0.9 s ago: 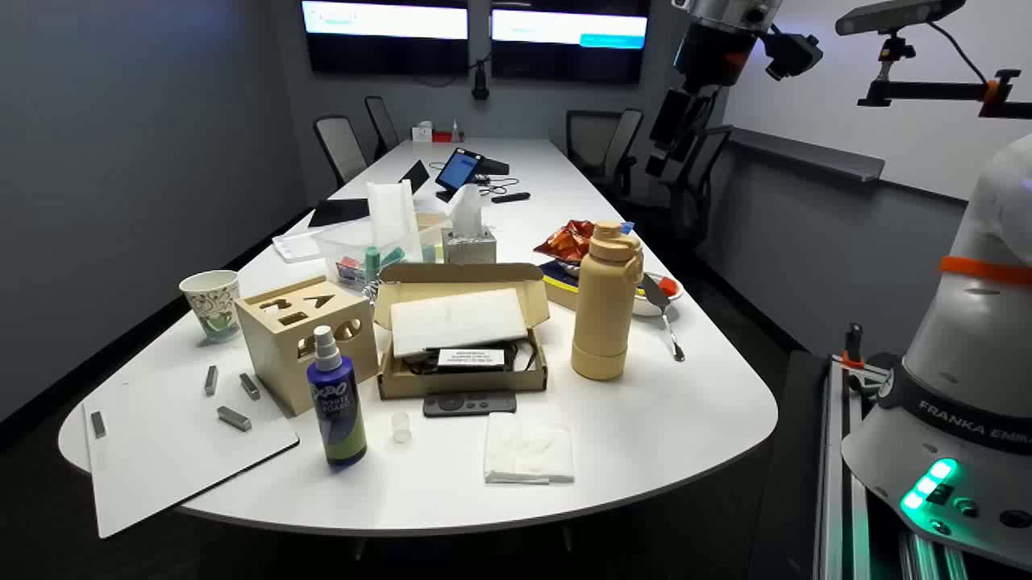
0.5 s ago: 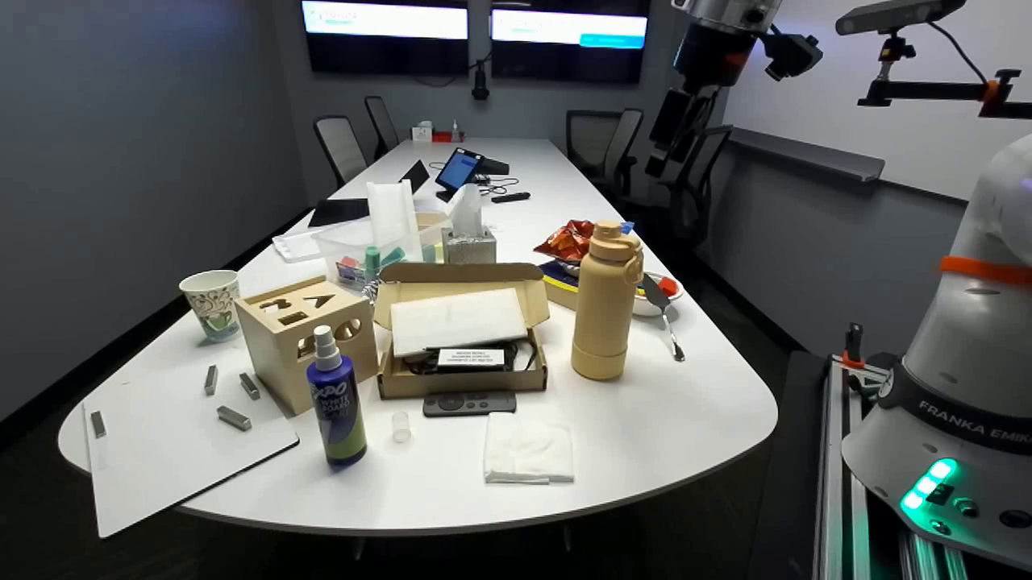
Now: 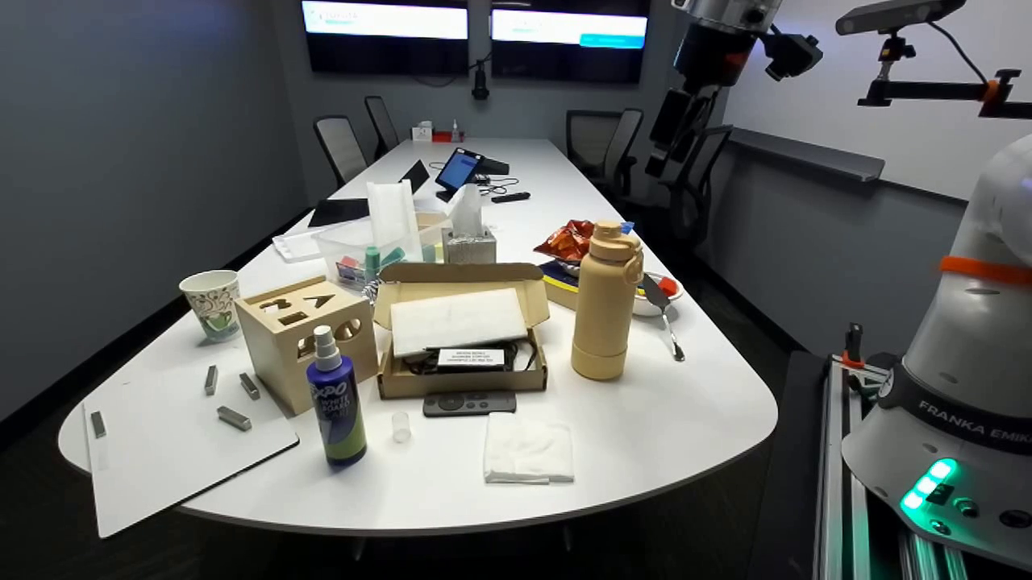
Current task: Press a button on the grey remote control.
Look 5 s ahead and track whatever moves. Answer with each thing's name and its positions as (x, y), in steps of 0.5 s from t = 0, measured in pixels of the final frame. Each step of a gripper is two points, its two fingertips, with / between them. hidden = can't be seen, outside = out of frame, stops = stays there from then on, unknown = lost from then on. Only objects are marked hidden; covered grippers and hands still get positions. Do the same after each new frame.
gripper: (675, 161)/(654, 176) (672, 164)/(651, 180) (604, 210)/(587, 238) (546, 282)/(529, 311) (509, 333)/(499, 351) (489, 369)/(488, 369) (475, 391)/(475, 392) (467, 399)/(467, 399) (459, 399)/(459, 399) stops

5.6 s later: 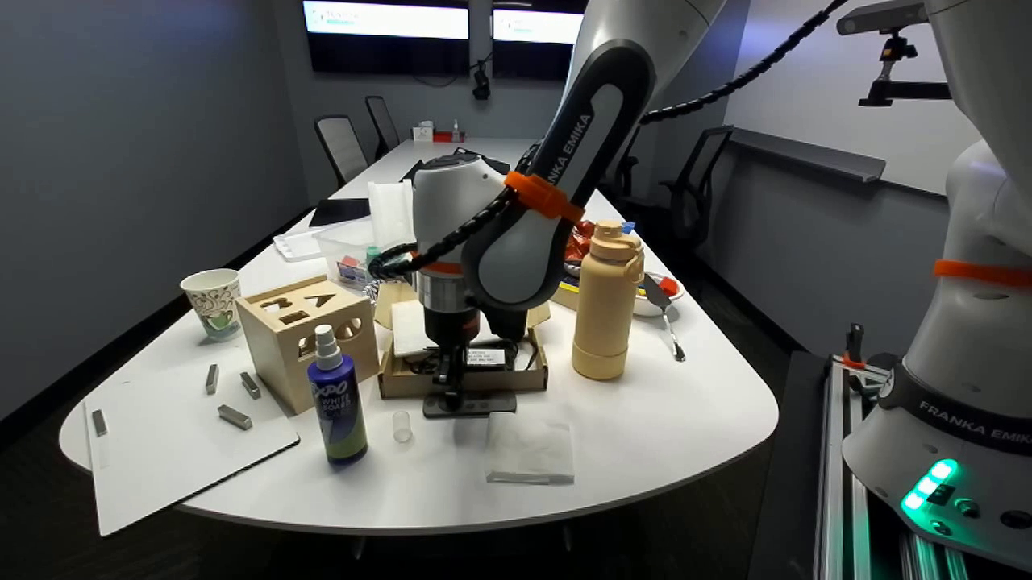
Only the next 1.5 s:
gripper: (455, 401)/(454, 401) (455, 402)/(455, 402) (447, 392)/(447, 393) (444, 339)/(440, 352)

